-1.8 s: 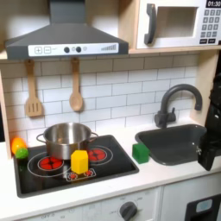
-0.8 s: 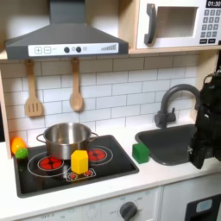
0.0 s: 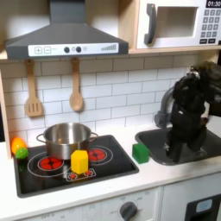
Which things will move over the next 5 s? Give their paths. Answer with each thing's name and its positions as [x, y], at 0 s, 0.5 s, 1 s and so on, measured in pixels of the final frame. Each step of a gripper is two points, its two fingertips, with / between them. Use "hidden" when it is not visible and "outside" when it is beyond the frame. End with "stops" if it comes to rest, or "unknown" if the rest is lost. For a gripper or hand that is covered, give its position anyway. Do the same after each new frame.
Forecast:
gripper: [174, 157]/[190, 147] [157, 155]/[173, 145] [146, 155]/[161, 145] [145, 154]/[160, 143] [142, 152]/[158, 141] [142, 152]/[158, 141] [142, 152]/[158, 141] [131, 147]/[145, 137] [117, 139]/[130, 129] [106, 136]/[118, 125] [98, 135]/[111, 125]

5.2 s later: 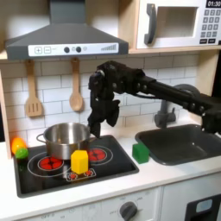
gripper: [96, 134]/[108, 124] [91, 131]/[104, 122] [83, 129]/[96, 120] [77, 130]/[90, 121] [76, 130]/[89, 122] [77, 136]/[90, 128] [77, 139]/[91, 131] [76, 142]/[90, 134] [77, 144]/[91, 136] [76, 139]/[89, 130] [72, 135]/[85, 125]

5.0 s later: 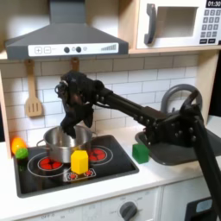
steel pot: [68, 144] [68, 144] [74, 137] [70, 138] [65, 142] [66, 145] [71, 145] [76, 145] [82, 145] [86, 145] [88, 145]
gripper: [72, 135]/[85, 125] [71, 137]/[83, 127] [76, 143]/[89, 134] [80, 141]/[88, 136] [81, 133]/[82, 132] [82, 131]/[82, 131] [86, 132]/[86, 132] [96, 133]/[97, 133] [103, 133]/[103, 133] [106, 134]/[106, 133] [105, 135]/[109, 133]

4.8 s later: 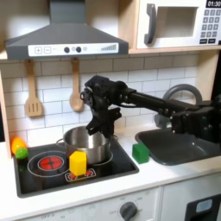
gripper: [106, 134]/[107, 134] [101, 137]/[111, 131] [97, 135]/[111, 126] [95, 128]/[110, 122] [91, 123]/[107, 118] [86, 124]/[101, 119] [78, 127]/[93, 121] [77, 133]/[92, 127] [78, 136]/[93, 130] [77, 139]/[92, 134] [78, 145]/[93, 139]

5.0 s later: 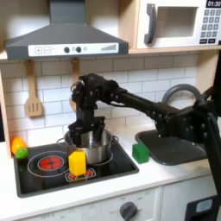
steel pot: [88, 145] [88, 145] [87, 145] [84, 145] [79, 144] [73, 144] [68, 144] [64, 144] stops
gripper: [78, 145]/[93, 139] [78, 149]/[94, 143] [75, 148]/[90, 142] [68, 147]/[83, 141] [63, 146]/[78, 140] [56, 145]/[71, 139] [51, 144]/[66, 138] [51, 148]/[65, 142] [60, 135]/[75, 128] [64, 133]/[79, 126] [71, 135]/[86, 128]

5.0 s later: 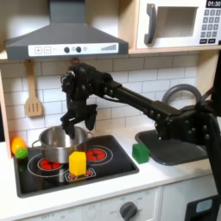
gripper: [71, 135]/[86, 128] [78, 139]/[93, 131] [88, 141]/[104, 134] [103, 139]/[120, 132] [114, 138]/[131, 131] [128, 138]/[146, 132] [140, 136]/[159, 132] [137, 132]/[155, 127] [135, 130]/[152, 126] [135, 127]/[152, 123] [135, 128]/[152, 124]

